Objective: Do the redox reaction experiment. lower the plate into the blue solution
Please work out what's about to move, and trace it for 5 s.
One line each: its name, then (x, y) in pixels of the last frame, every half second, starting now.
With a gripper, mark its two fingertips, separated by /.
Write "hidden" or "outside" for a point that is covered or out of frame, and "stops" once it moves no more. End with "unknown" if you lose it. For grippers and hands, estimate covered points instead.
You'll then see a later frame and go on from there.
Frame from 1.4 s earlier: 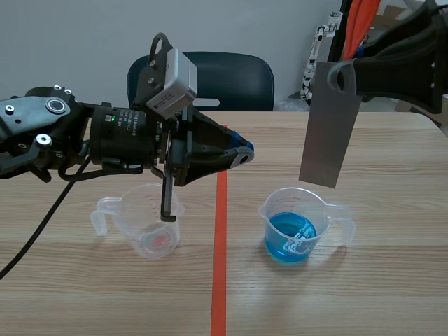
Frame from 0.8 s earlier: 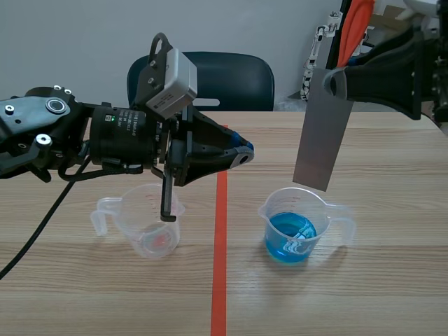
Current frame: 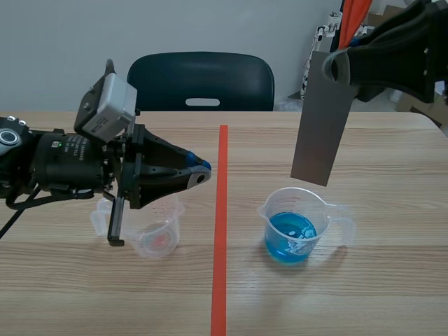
metal plate with red loop: (323, 108) (319, 121) (311, 146) (305, 171) (300, 187) (299, 198) (302, 205) (302, 206) (305, 203) stops
robot's left gripper: (202, 175)/(202, 175) (102, 201)/(102, 201) (8, 241)/(8, 241) (8, 329)/(8, 329) outside outside (92, 301)/outside (92, 296)/outside (103, 299)/outside (99, 295)/outside (99, 295)/outside
robot's right gripper: (334, 63)/(335, 62) (325, 82)/(325, 82) (312, 122)/(312, 121) (303, 139)/(303, 138) (301, 153)/(302, 152) (299, 176)/(299, 174) (313, 183)/(313, 182) stops

